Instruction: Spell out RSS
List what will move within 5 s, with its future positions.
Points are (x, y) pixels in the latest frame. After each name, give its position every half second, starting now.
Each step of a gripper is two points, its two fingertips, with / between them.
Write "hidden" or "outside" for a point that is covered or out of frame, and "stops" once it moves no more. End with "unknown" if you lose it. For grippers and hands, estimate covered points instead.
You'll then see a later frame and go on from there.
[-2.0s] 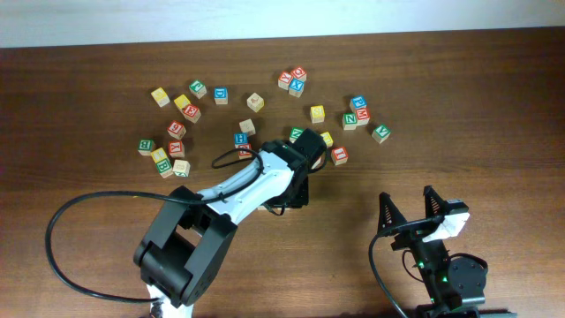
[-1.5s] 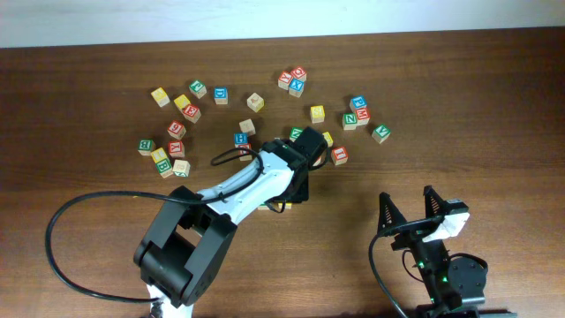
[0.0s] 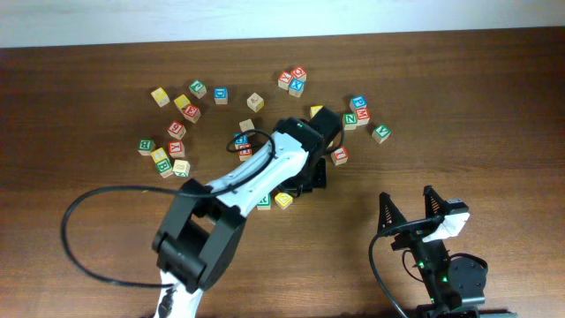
robot's left gripper: (303, 189)/(303, 189) (298, 196)/(298, 196) (295, 200)/(295, 200) (294, 201)/(294, 201) (292, 203)/(292, 203) (290, 204)/(290, 204) (295, 203)/(295, 203) (285, 166)/(290, 166) (159, 152)/(202, 137) (119, 159)/(160, 137) (120, 159)/(160, 137)
robot's right gripper: (383, 195)/(421, 191) (383, 195)/(421, 191) (383, 195)/(421, 191) (383, 195)/(421, 191) (383, 195)/(421, 191) (383, 195)/(421, 191) (383, 195)/(421, 191) (383, 195)/(421, 191) (383, 195)/(421, 191) (383, 195)/(421, 191) (356, 226)/(375, 198)

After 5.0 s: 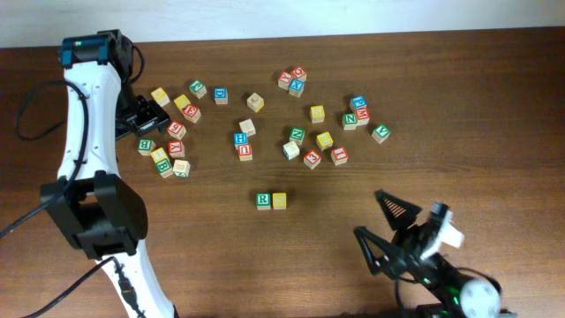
robot's right gripper: (356, 226)/(375, 198) (387, 201)/(428, 163) (360, 85)/(401, 69) (311, 80)/(342, 73) (302, 115)/(338, 113) (301, 112)/(336, 109) (305, 119)/(331, 116) (310, 120)/(328, 119) (310, 121)/(326, 119) (309, 122)/(322, 120) (311, 123)/(321, 121)

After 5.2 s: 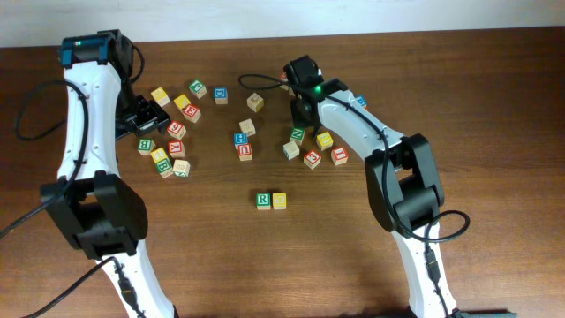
yellow S block: hidden hidden hidden hidden hidden hidden hidden (362, 146) (326, 185) hidden hidden
robot's right gripper: (310, 121)/(322, 119) (309, 120)/(323, 119) (309, 120)/(323, 120) (309, 120)/(324, 120) (310, 119)/(323, 120) (312, 120)/(321, 120) (319, 114)/(329, 114) (348, 141)/(360, 140) (314, 187)/(325, 186) (298, 200)/(307, 199) (295, 195)/(305, 194)

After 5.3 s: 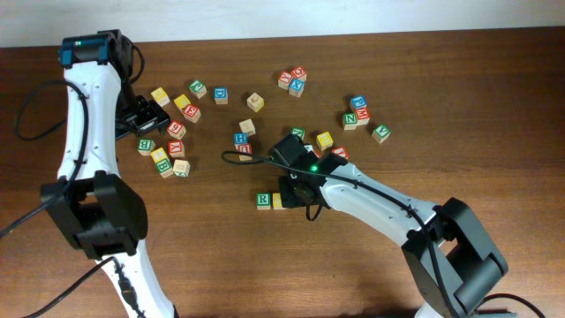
robot's left gripper: (119, 159)/(160, 137) (120, 159)/(160, 137) (119, 159)/(160, 137) (119, 159)/(160, 137) (119, 159)/(160, 137) (119, 159)/(160, 137) (119, 159)/(160, 137) (119, 159)/(160, 137) (119, 159)/(160, 137) (149, 153)/(180, 135) (192, 155)/(239, 149)
robot's right gripper: (292, 196)/(302, 195) (295, 197)/(304, 196) (291, 199)/(301, 198) (292, 200)/(302, 199) (293, 201)/(302, 200) (289, 203)/(304, 201) (289, 201)/(306, 200) (293, 172)/(312, 171) (388, 146)/(434, 154) (408, 164)/(422, 168) (394, 172)/(412, 177)

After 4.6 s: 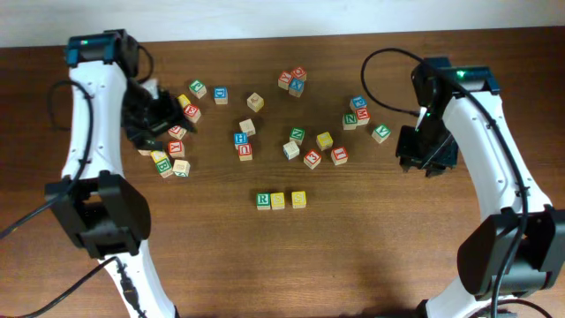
robot's left gripper: (171, 148)/(197, 133) (179, 170)/(229, 163) (198, 214)/(223, 208) (212, 215)/(217, 213) (219, 199)/(219, 199) (238, 203)/(238, 203) (246, 203)/(246, 203) (251, 206)/(251, 206) (260, 208)/(260, 208) stops
robot's right gripper: (402, 170)/(416, 173) (395, 171)/(412, 175) (372, 187)/(375, 188) (368, 186)/(374, 187) (363, 184)/(363, 184) (348, 190)/(348, 190) (324, 196)/(324, 196) (313, 199)/(313, 199) (307, 202)/(307, 202) stops

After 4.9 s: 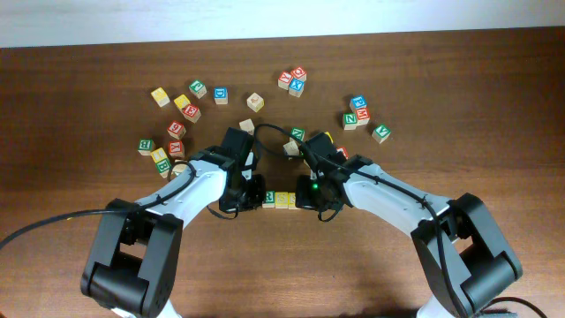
robot's left gripper: (257, 205)/(257, 205) (248, 210)/(248, 210) (226, 198)/(226, 198) (222, 198)/(222, 198) (221, 199)/(221, 199) (221, 199)/(221, 199) (221, 199)/(221, 199) (221, 200)/(221, 200) (221, 200)/(221, 200) (220, 202)/(220, 202) (215, 203)/(215, 203)
robot's right gripper: (304, 203)/(305, 203) (315, 212)/(315, 212) (305, 219)/(305, 219) (302, 214)/(302, 214) (301, 213)/(301, 213) (300, 211)/(300, 211) (295, 215)/(295, 215) (293, 212)/(293, 212) (293, 211)/(293, 211) (287, 220)/(287, 220) (284, 215)/(284, 215)

